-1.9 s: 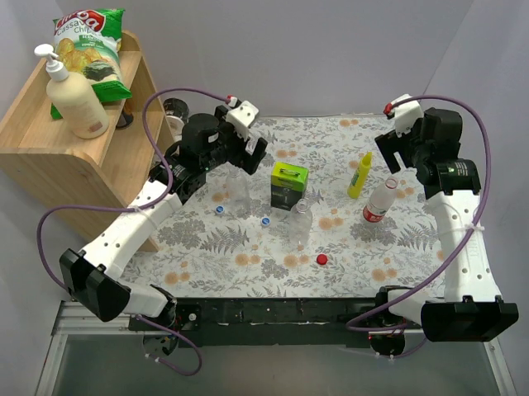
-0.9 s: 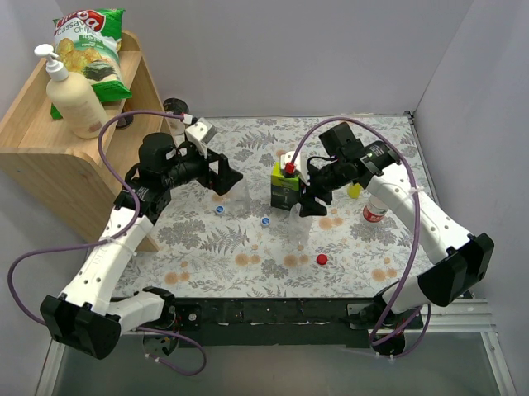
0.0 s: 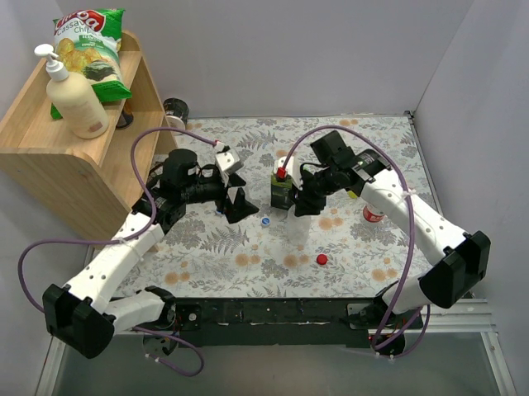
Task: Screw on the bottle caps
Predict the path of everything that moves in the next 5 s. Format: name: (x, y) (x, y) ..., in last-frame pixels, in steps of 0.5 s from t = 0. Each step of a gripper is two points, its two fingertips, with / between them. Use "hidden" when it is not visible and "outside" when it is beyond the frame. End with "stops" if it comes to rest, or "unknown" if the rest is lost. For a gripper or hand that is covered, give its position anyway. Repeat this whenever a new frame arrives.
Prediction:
clear plastic bottle: (298, 224) (277, 194) (276, 194) (274, 192) (273, 191) (272, 191) (274, 191) (272, 188) (274, 188) (239, 153) (217, 129)
robot's left gripper: (246, 184)/(260, 209) (265, 192)/(273, 223) (274, 190)/(282, 221) (276, 193)/(283, 223) (279, 197)/(285, 223) (280, 197)/(285, 222) (278, 195)/(285, 221) (281, 194)/(286, 214) (278, 202)/(280, 209) (247, 166)/(252, 174) (219, 127)/(227, 134)
robot's right gripper: (295, 213)/(296, 203) (285, 181)/(285, 169) (281, 185)/(281, 174) (277, 181)/(277, 170) (272, 183)/(271, 173) (271, 181)/(271, 170) (272, 179)/(272, 168) (270, 178)/(270, 167) (269, 178)/(271, 155) (289, 175)/(295, 155) (278, 224)/(277, 205)

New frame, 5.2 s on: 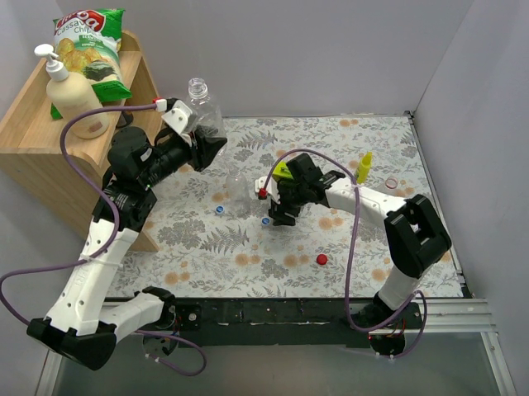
clear plastic bottle: (207, 119) (206, 121) (211, 133) (217, 148) (226, 186) (236, 223) (243, 231) (241, 231) (238, 230) (238, 228) (238, 223)
blue bottle cap: (265, 221) hidden hidden hidden hidden (275, 196) (259, 209) (253, 212) (249, 214) (249, 213) (248, 206)
robot's left gripper: (218, 130)/(226, 137) (214, 131)/(225, 140) (217, 135)/(227, 143) (221, 144)/(229, 152) (234, 201)/(238, 211) (242, 243)/(242, 253) (243, 245)/(243, 254) (245, 241)/(246, 250) (246, 239)/(247, 248) (247, 235)/(249, 244) (248, 230)/(250, 239)
robot's right gripper: (273, 224)/(272, 206) (264, 229)/(263, 212) (264, 228)/(264, 216) (266, 228)/(265, 220) (279, 198)/(279, 186) (267, 205)/(264, 193) (256, 216)/(252, 205) (250, 221)/(245, 210) (247, 222)/(242, 212) (247, 221)/(242, 210) (247, 217)/(242, 206)

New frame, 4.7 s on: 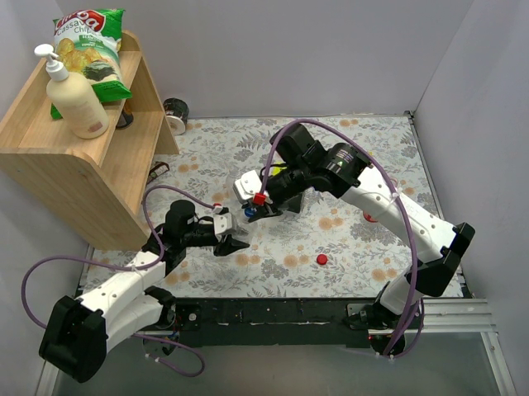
clear plastic bottle: (239, 228) (237, 220) (239, 218) (240, 217) (241, 218) (243, 220) (244, 220) (245, 217) stops
blue bottle cap: (250, 212) (247, 202) (249, 199) (248, 198) (247, 196) (248, 196) (249, 196) hidden (254, 191) stops
robot's left gripper: (248, 234)/(250, 244) (246, 226)/(249, 235) (241, 227)/(245, 235) (246, 230)/(249, 238) (246, 229)/(249, 237) (249, 236)/(251, 244) stops
robot's right gripper: (248, 221)/(242, 210) (245, 211)/(242, 200) (247, 210)/(248, 200) (245, 209)/(246, 199) (245, 225)/(246, 198) (264, 226)/(264, 196) (247, 221)/(243, 191) (256, 226)/(252, 196) (265, 202)/(266, 171) (253, 218)/(246, 186) (257, 222)/(250, 189)

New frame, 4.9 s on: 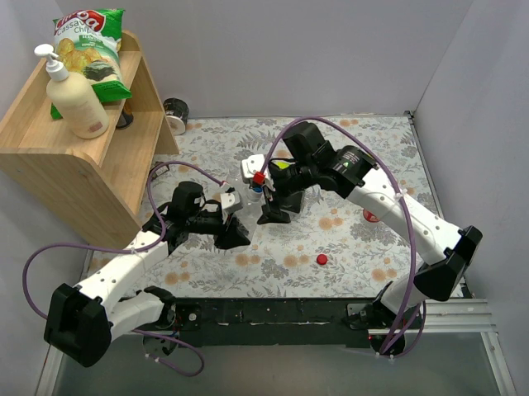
clear plastic bottle: (246, 216) (243, 206) (242, 215) (243, 215) (245, 210) (246, 209) (246, 204) (246, 208) (246, 209) (244, 203) (245, 211)
blue bottle cap: (257, 191) hidden (254, 194) (256, 190) (258, 185) (260, 183) (256, 176) (257, 182) (259, 184) (255, 175) (260, 189)
robot's left gripper: (248, 234)/(250, 241) (247, 225)/(249, 232) (243, 232)/(245, 240) (242, 228)/(244, 236) (243, 227)/(245, 235) (244, 226)/(246, 233) (247, 225)/(249, 232) (243, 222)/(246, 229) (244, 224)/(246, 232) (247, 225)/(250, 232) (240, 225)/(242, 233)
robot's right gripper: (256, 222)/(249, 189) (264, 222)/(259, 191) (276, 199)/(278, 165) (266, 215)/(262, 180) (255, 212)/(250, 178) (256, 216)/(251, 182) (261, 213)/(259, 180) (274, 215)/(275, 183) (255, 213)/(251, 180) (258, 213)/(255, 179) (283, 203)/(283, 175)

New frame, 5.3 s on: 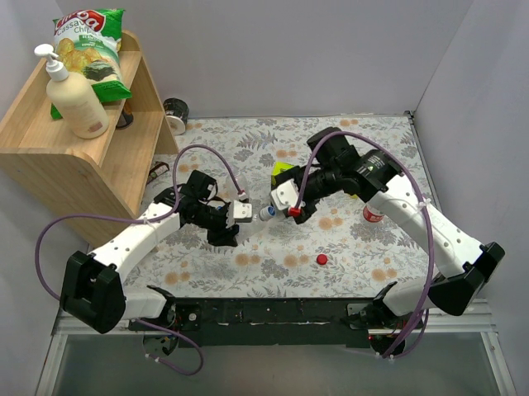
clear plastic bottle: (246, 225) (249, 228) (250, 225) (250, 212) (249, 213) (250, 229) (252, 228) (252, 224) (251, 213) (253, 213) (255, 221)
blue bottle cap: (269, 212) (273, 215) (274, 216) hidden hidden (272, 214) (274, 214) (274, 214) hidden hidden (278, 204)
robot's left gripper: (237, 236)/(237, 245) (241, 238)/(240, 246) (242, 237)/(241, 246) (238, 225)/(241, 233) (240, 225)/(243, 233) (238, 242)/(238, 250) (243, 239)/(242, 247) (244, 235)/(244, 243) (239, 229)/(243, 236) (245, 229)/(247, 237) (249, 231)/(249, 239)
robot's right gripper: (283, 211)/(273, 188) (282, 225)/(269, 210) (277, 221)/(270, 213) (268, 199)/(265, 191) (264, 180)/(268, 171) (283, 218)/(271, 194) (281, 219)/(270, 203) (276, 210)/(272, 201) (269, 195)/(270, 191) (279, 185)/(275, 164) (280, 212)/(270, 194)

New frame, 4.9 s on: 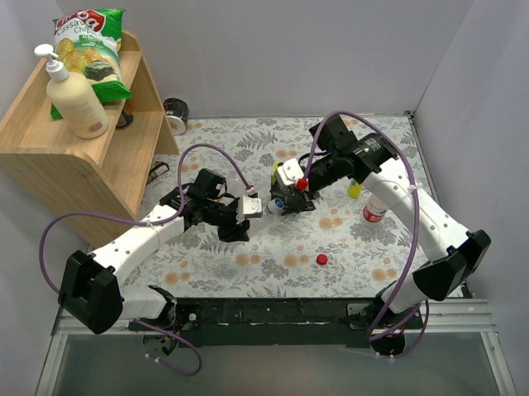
clear plastic bottle: (255, 221) (255, 221) (255, 212) (258, 213) (260, 214) (261, 212) (264, 207) (263, 201) (258, 189) stops
blue bottle cap: (278, 204) (278, 204) hidden (279, 194) (278, 193) (277, 191) (279, 185) (274, 177) (265, 160) stops
robot's left gripper: (249, 231)/(249, 240) (249, 232)/(249, 240) (243, 225)/(246, 233) (246, 220)/(249, 228) (256, 224)/(258, 233) (256, 225)/(258, 233) (259, 220)/(261, 228) (259, 219)/(262, 226) (260, 202)/(265, 208) (258, 204)/(262, 211) (261, 208)/(263, 215)
robot's right gripper: (280, 214)/(270, 192) (278, 211)/(272, 201) (272, 201)/(273, 194) (270, 183)/(274, 173) (276, 189)/(272, 167) (277, 193)/(272, 179) (276, 194)/(272, 181) (272, 184)/(271, 176) (267, 152)/(275, 143) (270, 166)/(271, 151) (263, 166)/(263, 158)

